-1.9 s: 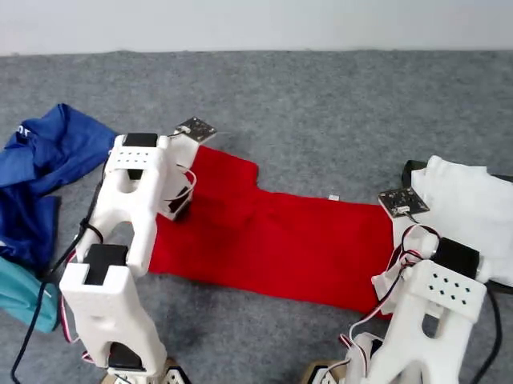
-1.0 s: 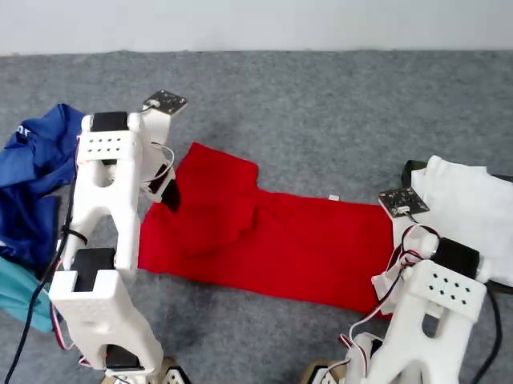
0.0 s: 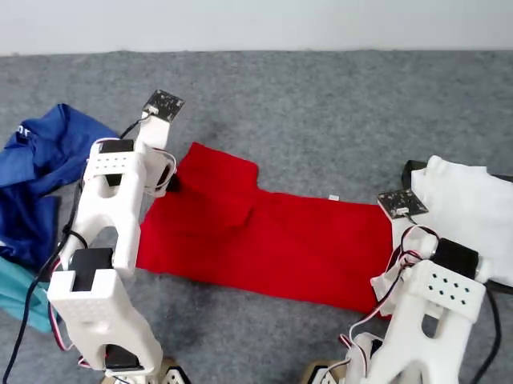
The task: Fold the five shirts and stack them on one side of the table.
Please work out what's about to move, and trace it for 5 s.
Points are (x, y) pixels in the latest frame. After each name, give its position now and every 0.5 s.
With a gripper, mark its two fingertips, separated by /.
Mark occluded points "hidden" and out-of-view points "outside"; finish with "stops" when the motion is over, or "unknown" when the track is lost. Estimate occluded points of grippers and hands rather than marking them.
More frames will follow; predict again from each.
left gripper: (162, 190)/(179, 190) (161, 167)/(178, 165) (167, 152)/(185, 149) (193, 162)/(212, 159) (192, 158)/(200, 158) (193, 160)/(198, 159) (191, 153)/(196, 153) (189, 152)/(195, 151) (189, 153)/(194, 152) (172, 136)/(179, 136) (150, 191)/(162, 195)

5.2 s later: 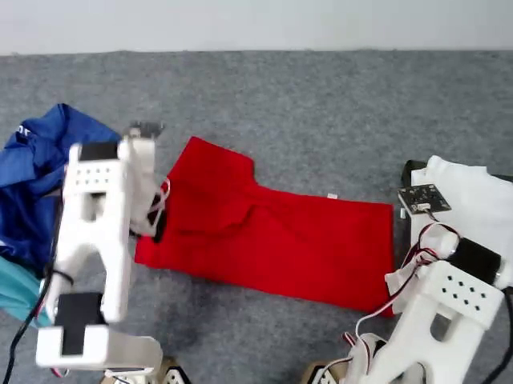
red shirt: (262, 232) (262, 232) (262, 232) (262, 233) (262, 234) (263, 235) (263, 235) (262, 236) (261, 241) (261, 248) (261, 251)
left gripper: (142, 235)/(157, 242) (140, 246)/(156, 253) (139, 258)/(156, 264) (139, 260)/(155, 266) (139, 261)/(155, 266) (139, 261)/(155, 266) (139, 261)/(155, 266) (139, 264)/(152, 269) (139, 270)/(150, 275) (139, 278)/(149, 284) (139, 284)/(150, 290)
right gripper: (393, 306)/(402, 310) (388, 309)/(396, 313) (383, 311)/(391, 315) (379, 314)/(387, 318) (376, 317)/(384, 320) (375, 318)/(382, 321) (374, 319)/(381, 322) (370, 318)/(377, 320) (372, 321)/(378, 323) (378, 327)/(384, 330) (378, 328)/(385, 331)

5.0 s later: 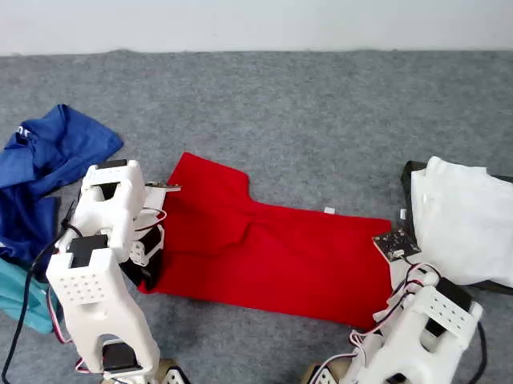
left gripper: (139, 284)/(150, 290) (140, 280)/(152, 286) (128, 268)/(139, 274) (139, 229)/(155, 229) (150, 189)/(170, 184) (177, 159)/(196, 154) (190, 158)/(207, 154) (189, 157)/(198, 155) (192, 162)/(197, 160) (187, 153)/(193, 151) (187, 153)/(195, 149)
right gripper: (378, 328)/(385, 331) (388, 322)/(396, 326) (394, 315)/(402, 319) stops

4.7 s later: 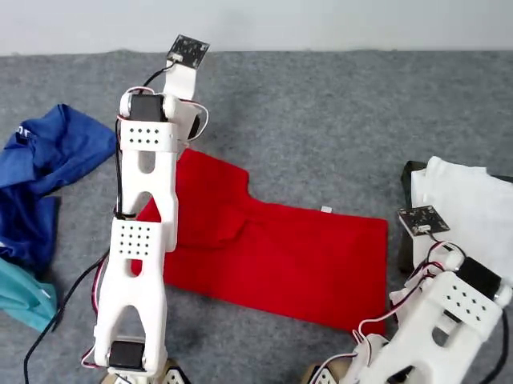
red shirt: (255, 249) (255, 249) (255, 249) (255, 249) (255, 249) (255, 249) (255, 251) (256, 252) (256, 253) (257, 256) (259, 258)
left gripper: (183, 146)/(188, 144) (190, 158)/(200, 153) (188, 155)/(195, 153) (187, 158)/(193, 156) (186, 161)/(192, 159) (183, 164)/(189, 163) (179, 169)/(184, 170) (173, 181)/(178, 183) (166, 196)/(172, 200) (162, 220)/(169, 225) (162, 244)/(168, 250)

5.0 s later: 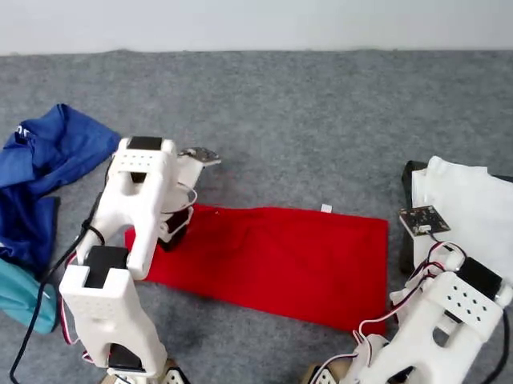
left gripper: (162, 244)/(168, 250) (159, 245)/(167, 250) (147, 257)/(159, 254) (110, 260)/(124, 254) (92, 263)/(107, 259) (91, 265)/(106, 261) (91, 265)/(106, 261) (92, 266)/(107, 263) (93, 268)/(108, 265) stops
right gripper: (395, 314)/(404, 318) (394, 314)/(403, 318) (390, 314)/(399, 318) (314, 235)/(323, 233) (245, 201)/(254, 196) (224, 210)/(233, 205) (221, 221)/(229, 217) (224, 220)/(232, 216) (228, 217)/(236, 213) (271, 210)/(281, 207) (340, 201)/(353, 201)

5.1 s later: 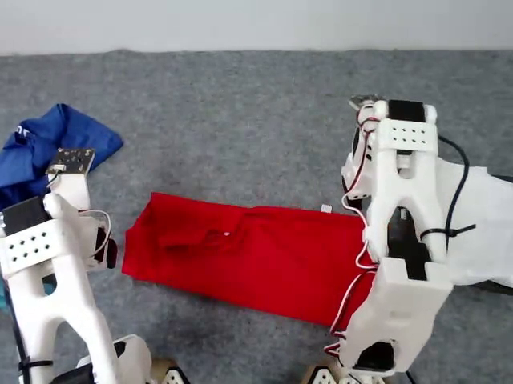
red shirt: (259, 258) (259, 258) (259, 258) (259, 258) (260, 258) (263, 257) (270, 254) (290, 250) (301, 248) (296, 249) (295, 250)
left gripper: (94, 269)/(111, 266) (96, 274)/(115, 272) (96, 274)/(115, 272) (96, 274)/(115, 272) (96, 274)/(115, 272) (96, 274)/(115, 272) (96, 274)/(115, 272) (96, 274)/(115, 272) (97, 275)/(115, 274) stops
right gripper: (354, 199)/(368, 200) (351, 198)/(367, 201) (356, 254)/(376, 251) (356, 277)/(375, 274) (351, 280)/(365, 279) (354, 272)/(364, 273) (362, 264)/(369, 265) (389, 250)/(397, 252) (389, 241)/(396, 244) (359, 239)/(367, 241) (351, 237)/(361, 238)

